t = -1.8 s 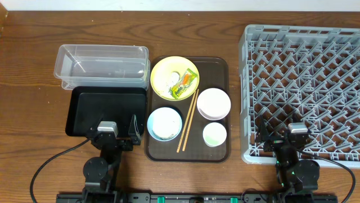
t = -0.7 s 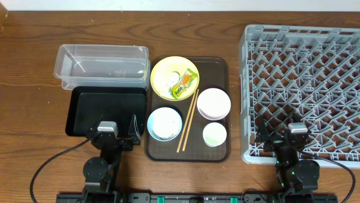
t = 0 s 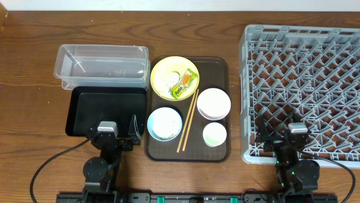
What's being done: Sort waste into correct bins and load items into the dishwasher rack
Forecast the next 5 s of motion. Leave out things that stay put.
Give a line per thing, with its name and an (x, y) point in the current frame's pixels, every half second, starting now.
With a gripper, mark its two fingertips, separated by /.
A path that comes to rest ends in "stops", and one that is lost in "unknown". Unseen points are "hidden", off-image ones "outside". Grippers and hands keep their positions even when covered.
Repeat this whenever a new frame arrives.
crumpled white tissue: (170, 83) (170, 83) (170, 83) (170, 83) (170, 83) hidden (170, 83) (170, 83) hidden hidden (129, 68)
robot's left gripper: (105, 116)/(134, 116) (106, 118)/(134, 117) (106, 109)/(135, 106) (112, 105)/(140, 100) (135, 64)/(162, 66) (164, 77)/(183, 81) (166, 72)/(183, 75) (172, 74)/(178, 75) (169, 61)/(170, 61) (126, 50)/(136, 49) (147, 61)/(166, 64)
robot's right gripper: (260, 116)/(291, 114) (260, 117)/(291, 116) (266, 109)/(298, 110) (264, 101)/(295, 102) stops

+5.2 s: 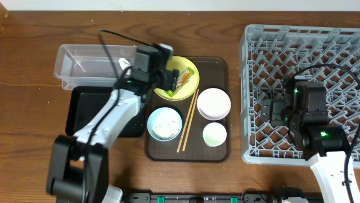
green snack wrapper: (179, 82) (180, 82) (164, 63) (148, 43) (128, 72) (124, 78) stops
light blue bowl: (164, 124) (164, 124) (164, 124) (164, 124) (164, 124) (164, 124) (164, 124) (164, 124) (165, 124) (166, 122) (157, 115)
white rice: (165, 127) (165, 127) (165, 127) (165, 127) (165, 127) (165, 127) (165, 127) (165, 127) (165, 126) (166, 124) (157, 118)
robot's left gripper: (161, 69)/(180, 75) (170, 81)/(185, 89) (175, 85)/(177, 86) (141, 56)/(142, 56) (109, 60)/(127, 50) (127, 79)/(151, 72) (164, 111)/(188, 115) (173, 119)/(186, 120) (181, 122)/(186, 122) (183, 123)/(183, 123) (180, 115)/(181, 115)

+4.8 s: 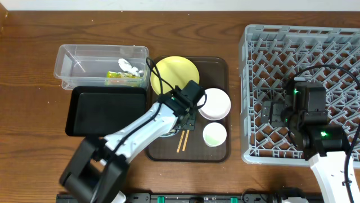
light blue bowl: (165, 121) (145, 106) (136, 101) (126, 99) (116, 101) (112, 102) (122, 103) (153, 110) (169, 116) (172, 118) (173, 118)
white rice: (165, 123) (145, 109) (133, 111) (124, 113) (120, 115) stops
wooden chopstick: (191, 120) (191, 120) (191, 120) (191, 120) (191, 120) (191, 120) (191, 120) (191, 120) (191, 120) (198, 121) (200, 122)
robot's left gripper: (182, 122)/(182, 122) (160, 104)/(161, 104) (139, 97)/(140, 96) (123, 89)/(123, 88) (105, 90)/(104, 89) (103, 90)/(103, 89) (106, 91)/(106, 90) (162, 108)/(163, 108) (182, 120)/(184, 121) (178, 115)/(192, 120) (196, 123)/(209, 130)

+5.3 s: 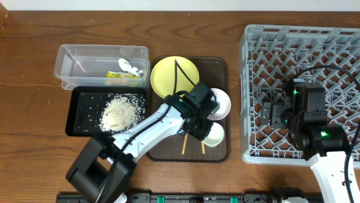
white cup: (213, 135) (214, 138) (214, 137) (214, 136) (211, 135) (205, 97) (209, 68) (217, 80) (217, 81) (218, 83) (220, 84)
robot's left gripper: (202, 131)/(208, 134) (195, 113)/(197, 114) (186, 98)/(192, 99) (201, 128)/(210, 131) (203, 133)/(203, 133) (181, 72)/(181, 72) (203, 73)/(203, 73) (210, 82)/(210, 82) (212, 84)/(212, 84) (215, 87)/(215, 87) (213, 85)/(217, 83)
robot's right gripper: (263, 107)/(294, 108) (265, 102)/(297, 103) (262, 97)/(293, 98) (261, 100)/(292, 101) (261, 101)/(292, 101) (261, 98)/(289, 100) (223, 103)/(238, 87) (219, 100)/(223, 74) (220, 98)/(222, 75) (221, 95)/(223, 77) (221, 93)/(223, 78)

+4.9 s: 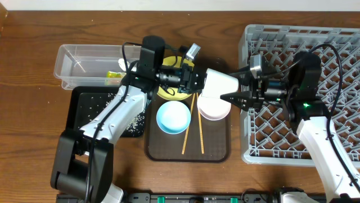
white cup: (220, 85) (222, 81) (247, 81) (300, 105) (312, 131) (313, 136) (314, 137) (313, 137) (314, 135) (314, 133) (312, 130)
robot's left gripper: (214, 86)/(217, 83) (183, 80)/(191, 77) (146, 90)/(156, 87) (130, 91)/(142, 88) stops
robot's right gripper: (221, 95)/(223, 78) (223, 85)/(229, 76) (247, 79)/(261, 76) (302, 96)/(321, 100) (312, 120)/(329, 128) (308, 118)/(332, 131) (306, 119)/(330, 132) (309, 127)/(329, 138) (311, 130)/(325, 138) (315, 123)/(330, 131) (315, 119)/(330, 127)

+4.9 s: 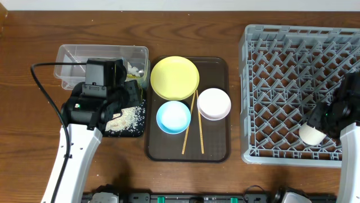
white cup: (313, 132) (310, 121) (312, 120) (316, 117) (319, 116) (319, 116) (319, 116) hidden hidden hidden hidden
pale pink bowl: (214, 104) (214, 104) (214, 104) (214, 104) (214, 104) (213, 104) (219, 89) (257, 49) (286, 35) (284, 38) (278, 41)
robot's left gripper: (129, 93)/(141, 90) (129, 93)/(141, 90) (128, 95)/(142, 92) (124, 102)/(139, 98) stops
robot's right gripper: (315, 120)/(330, 128) (318, 117)/(332, 125) (300, 94)/(317, 101) (241, 80)/(258, 77) (217, 91)/(231, 85) (223, 97)/(225, 96) (231, 86)/(231, 86) (285, 41)/(285, 41) (308, 31)/(308, 31) (297, 38)/(297, 38) (289, 44)/(289, 44)

